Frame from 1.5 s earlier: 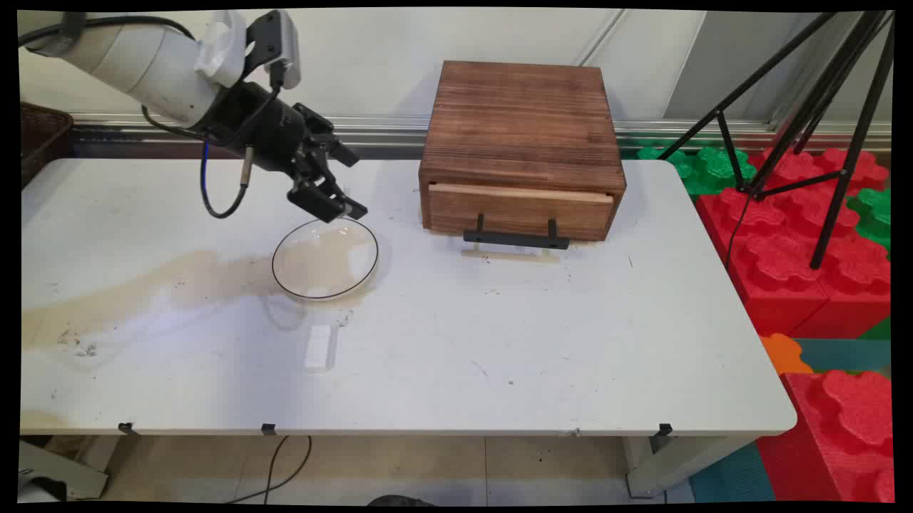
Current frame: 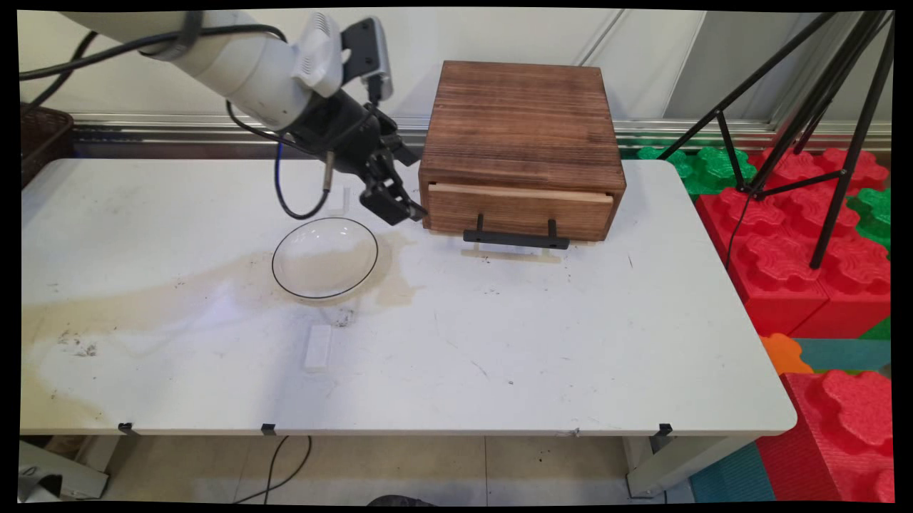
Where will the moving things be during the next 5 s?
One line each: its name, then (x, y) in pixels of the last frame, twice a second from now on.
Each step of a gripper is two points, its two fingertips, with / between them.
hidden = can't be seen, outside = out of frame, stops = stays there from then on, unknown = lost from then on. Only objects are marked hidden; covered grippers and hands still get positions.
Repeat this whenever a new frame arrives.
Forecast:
black robot gripper: (424, 215)/(415, 160) (450, 222)/(441, 168) (472, 231)/(465, 177) (488, 237)/(481, 184) (501, 243)/(493, 192) (512, 250)/(503, 201) (518, 259)/(508, 209) (520, 267)/(511, 217) (521, 275)/(511, 225) (521, 283)/(511, 233) (518, 294)/(509, 243)

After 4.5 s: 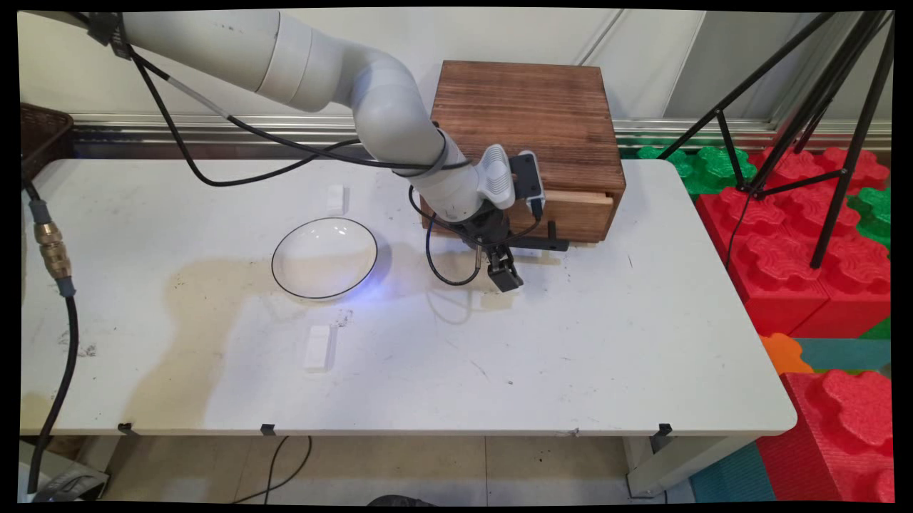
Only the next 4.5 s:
wooden drawer with black handle: (521, 164) (521, 171) (521, 180) (521, 190) (522, 201) (522, 212) (522, 224) (522, 236) (523, 248) (523, 260)
black robot gripper: (521, 284)/(511, 234) (518, 294)/(509, 244) (515, 306)/(507, 254) (513, 320)/(505, 266) (511, 336)/(503, 281) (510, 351)/(502, 295) (507, 369)/(499, 311) (504, 387)/(496, 326) (502, 404)/(494, 341) (499, 421)/(492, 356)

